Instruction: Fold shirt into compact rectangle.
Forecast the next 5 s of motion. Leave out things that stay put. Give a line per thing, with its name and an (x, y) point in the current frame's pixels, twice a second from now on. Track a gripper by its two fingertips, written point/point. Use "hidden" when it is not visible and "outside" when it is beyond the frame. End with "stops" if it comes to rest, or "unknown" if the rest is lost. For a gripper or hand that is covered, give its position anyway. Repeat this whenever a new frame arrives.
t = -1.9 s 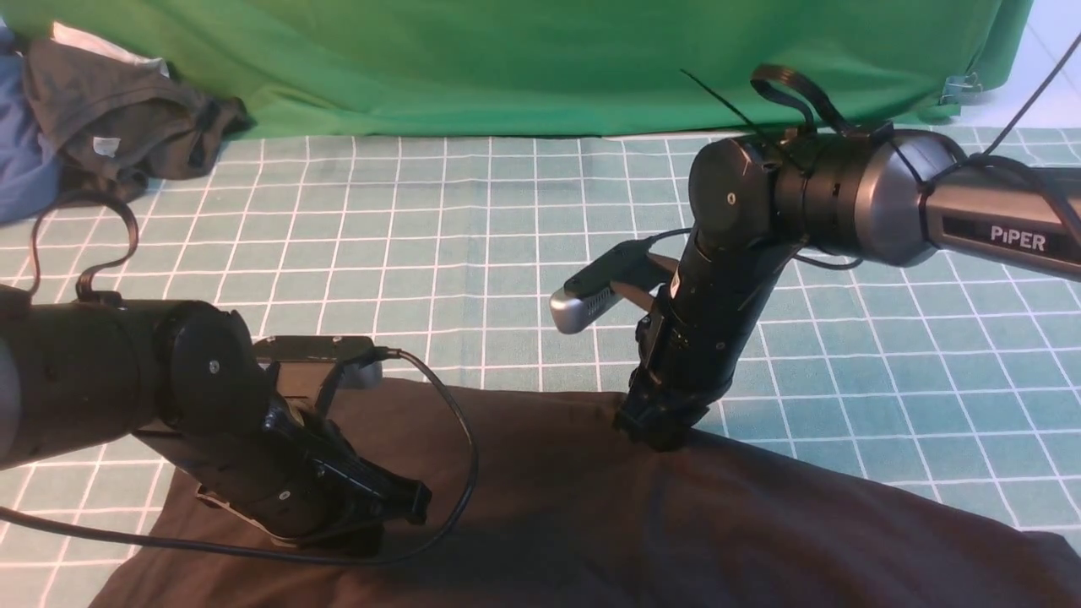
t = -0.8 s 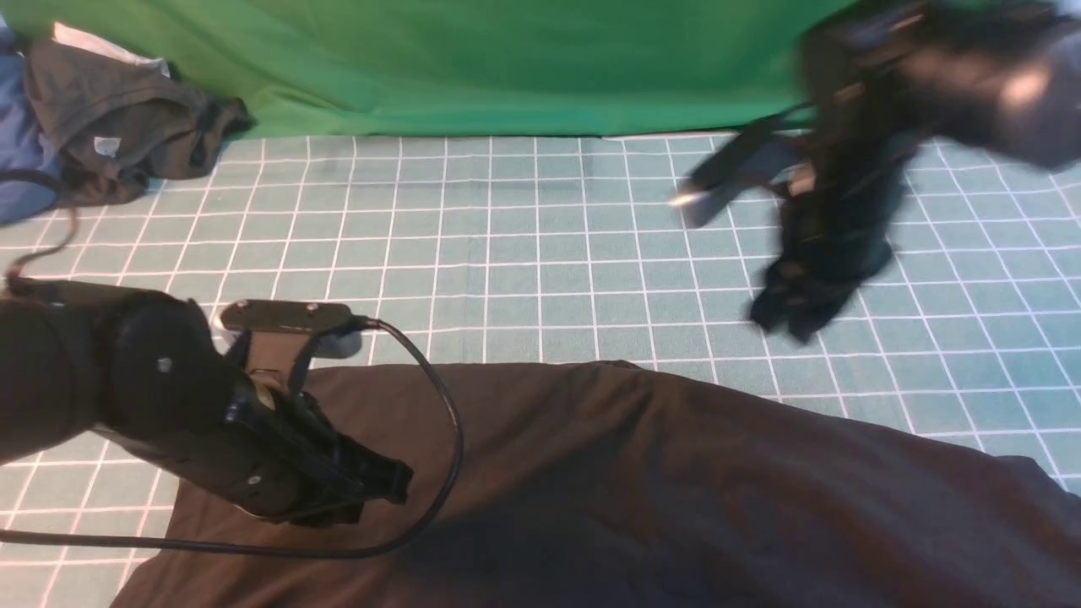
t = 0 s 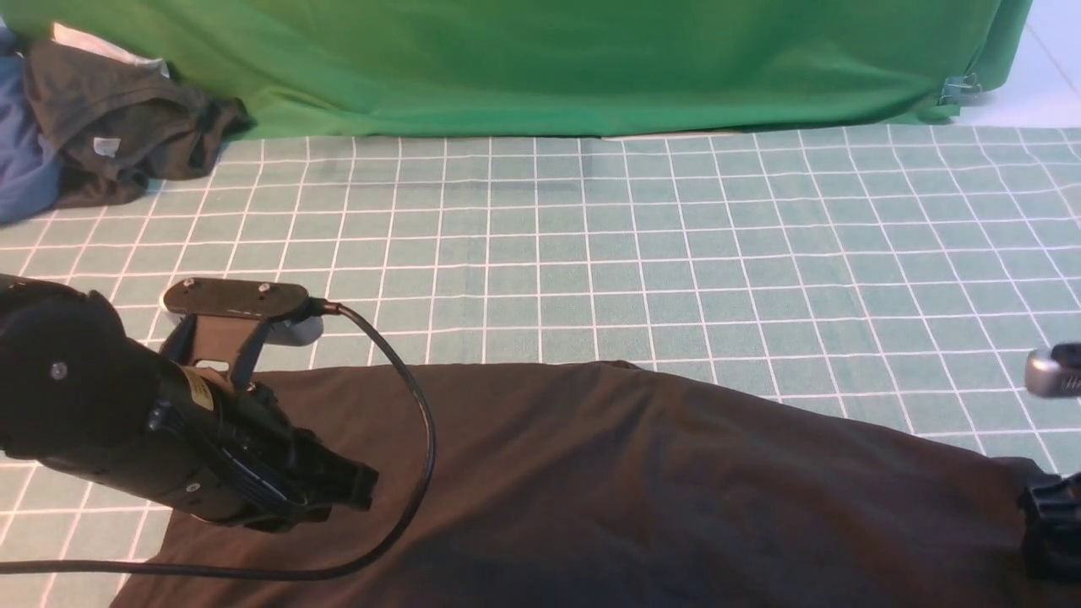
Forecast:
dark brown shirt: (578, 500) (578, 500) (606, 491) (633, 483) (540, 493) (486, 491) (476, 498) stops
robot's left gripper: (323, 501)/(324, 502) (323, 502)/(325, 502) (322, 498)/(323, 498) (280, 456)/(282, 456) (218, 461)/(219, 461) (114, 465)/(116, 465) (61, 473)/(63, 473) (137, 445)/(139, 445) (353, 502)/(354, 502) (335, 569)/(336, 569) (248, 413)/(249, 413)
robot's right gripper: (1039, 570)/outside (1062, 576)/(1073, 576) outside (952, 368)/(960, 368) (596, 402)/(602, 401) (339, 425)/(347, 423) (214, 522)/(269, 498) (514, 344)/(520, 340) (603, 489)/(605, 487) (637, 599)/(639, 597) (649, 547)/(651, 545)

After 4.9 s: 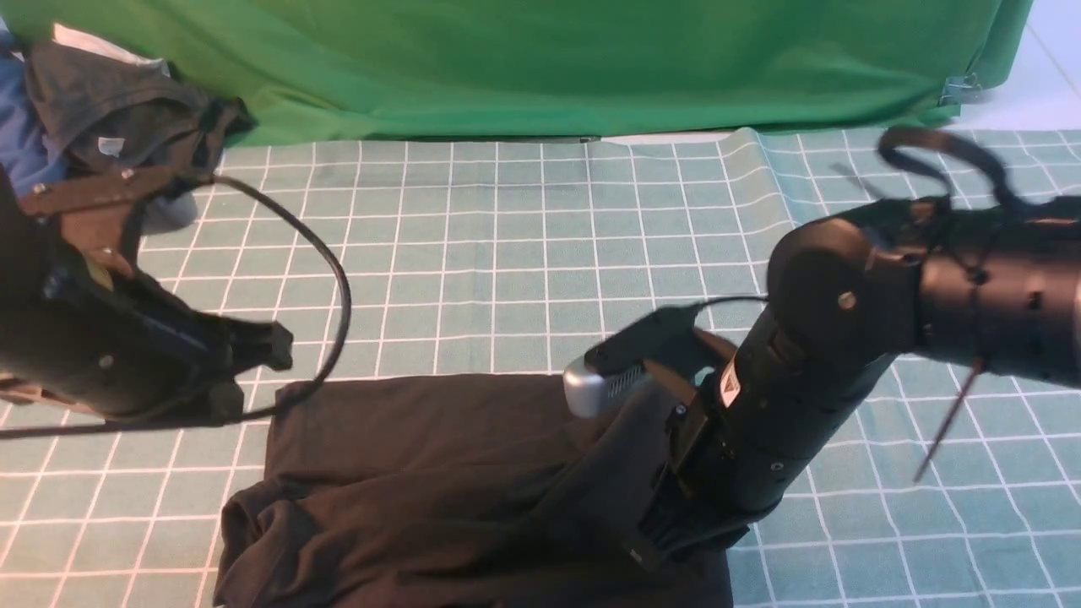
robot's left gripper: (234, 410)/(235, 410) (262, 499)/(291, 499) (267, 527)/(312, 526) (283, 474)/(285, 474) (237, 440)/(240, 440) (204, 429)/(240, 428) (283, 472)/(297, 472) (273, 606)/(273, 606) (290, 543)/(291, 543) (278, 606)/(279, 606) (295, 498)/(296, 498)
robot's right gripper: (651, 558)/(654, 556) (646, 548)/(648, 546) (642, 543)/(644, 541) (642, 543)/(644, 541) (639, 538)/(641, 537) (637, 527)/(640, 525) (575, 466)/(579, 463) (592, 448)/(596, 446) (530, 432)/(534, 430) (533, 508)/(537, 505) (602, 421)/(606, 417)

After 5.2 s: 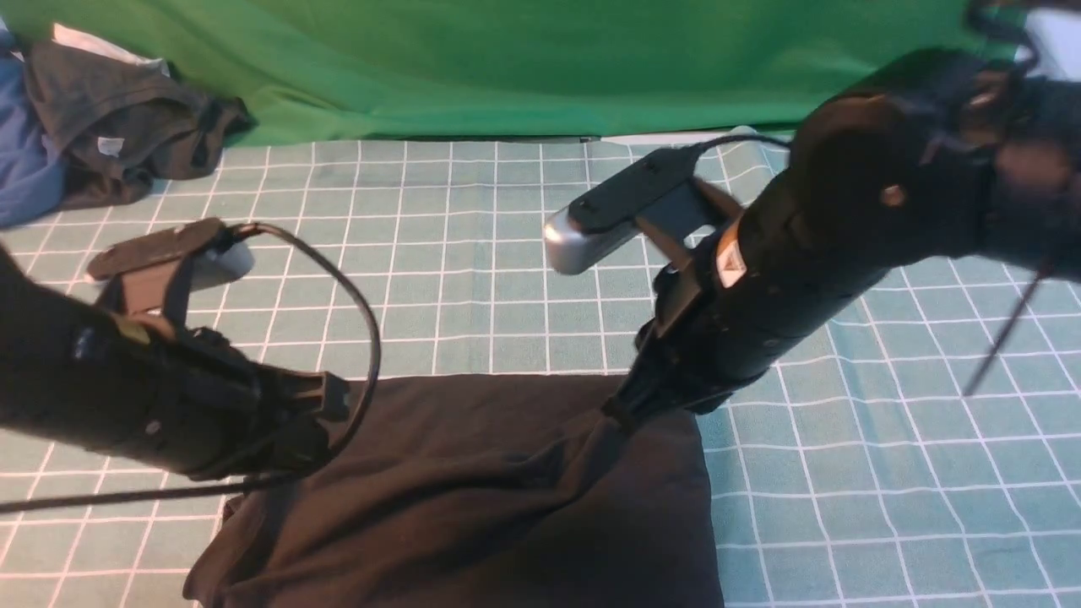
robot's left gripper: (316, 451)/(317, 451) (443, 466)/(448, 468) (459, 448)/(509, 472) (476, 466)/(489, 473) (453, 438)/(454, 439) (432, 417)/(459, 434) (332, 427)/(334, 427) (328, 606)/(330, 606) (329, 577)/(330, 577) (211, 374)/(212, 374) (156, 363)/(158, 363)
robot's right gripper: (634, 408)/(639, 404) (754, 405)/(758, 401) (762, 411)/(766, 407) (755, 403)/(759, 399) (754, 403)/(759, 399) (752, 404)/(756, 401) (730, 431)/(735, 427) outside (734, 598)/(738, 593) outside outside

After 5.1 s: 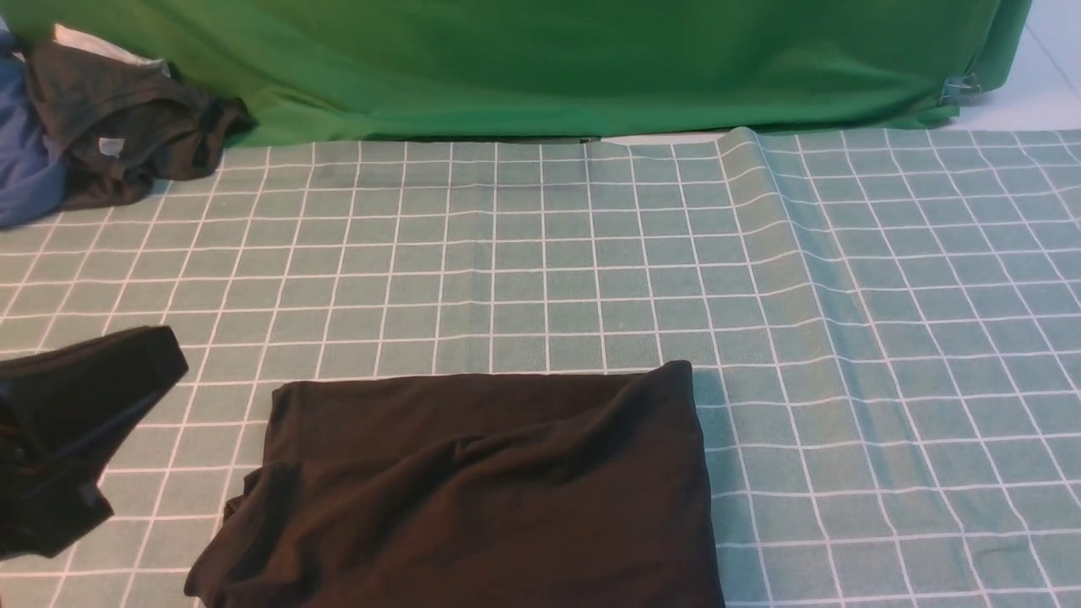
robot's left gripper: (158, 351)/(160, 351) (149, 321)/(151, 321) (160, 353)/(161, 353) (223, 556)/(225, 555) (288, 555)/(290, 555) (179, 533)/(181, 533) (137, 542)/(139, 542) (174, 555)/(233, 548) (210, 553)/(307, 548) (259, 563)/(302, 560) (279, 557)/(283, 557)
robot's right gripper: outside outside outside outside outside outside (996, 349)/(998, 348) (922, 320)/(923, 320) (909, 302)/(911, 302) (819, 349)/(848, 345) (675, 421)/(738, 407)

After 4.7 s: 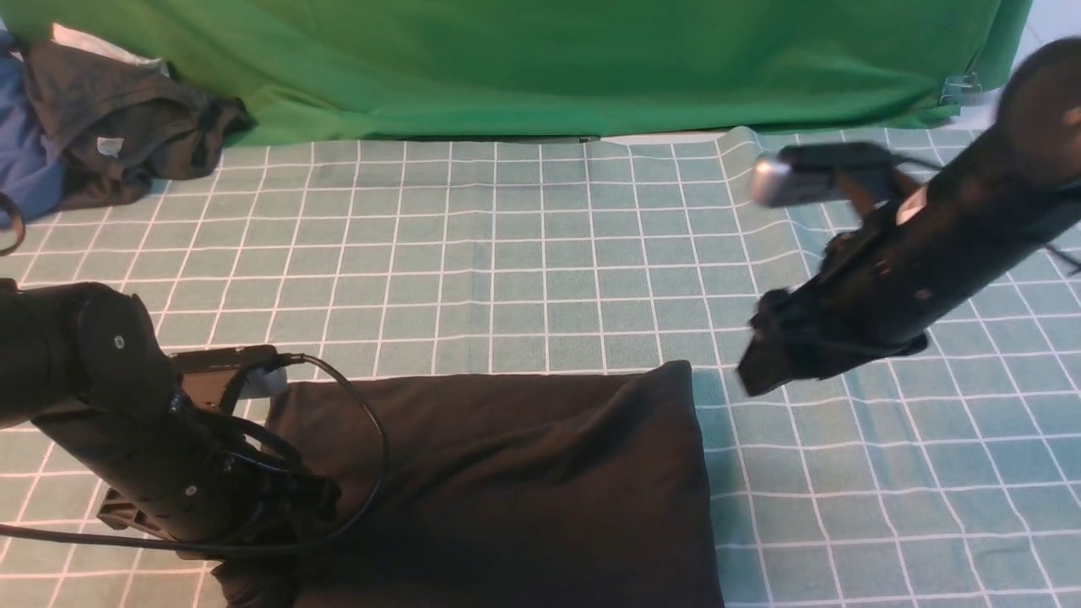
dark brown shirt: (475, 498) (477, 498) (483, 495) (489, 445) (497, 396) (506, 379) stops
robot's left gripper: (278, 562)/(284, 562) (280, 546)/(284, 546) (293, 539)/(297, 539) (299, 478)/(303, 478) (312, 355)/(316, 355) (325, 358)/(329, 358) (284, 305)/(340, 305) (228, 140)/(230, 140) (159, 214)/(161, 214) (123, 240)/(125, 240) (87, 189)/(89, 188)
robot's right gripper: (741, 381)/(796, 372) (643, 429)/(705, 418) (652, 434)/(667, 431) (656, 357)/(662, 356) (676, 280)/(682, 279) (685, 286)/(694, 285) (755, 196)/(787, 182) outside outside outside outside

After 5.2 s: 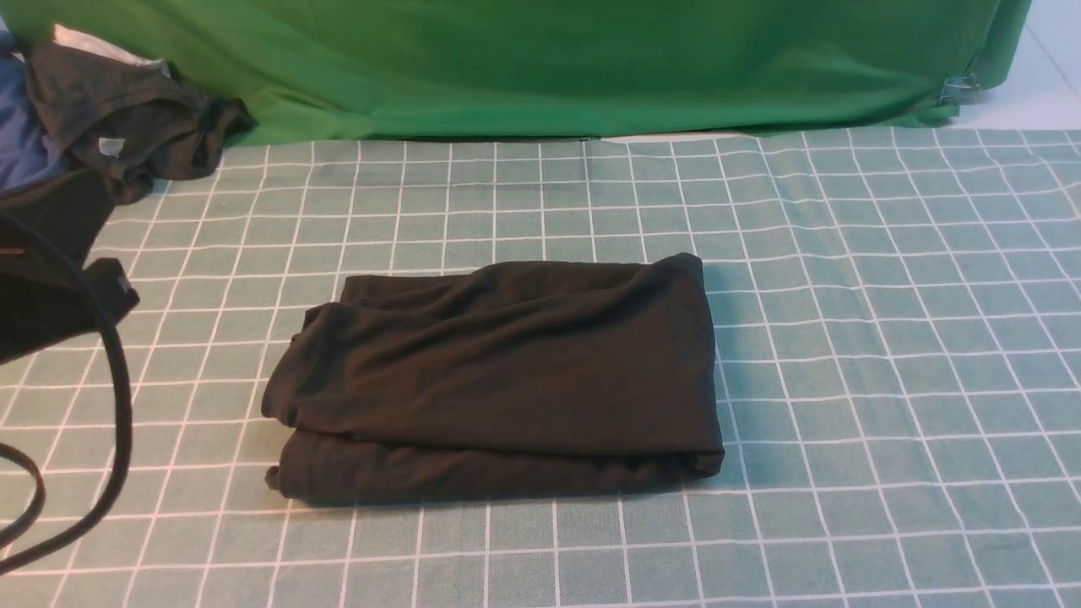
robot's left gripper: (81, 188)/(84, 188) (65, 204)/(68, 204) (25, 480)/(27, 480) (47, 530)/(50, 530) stops

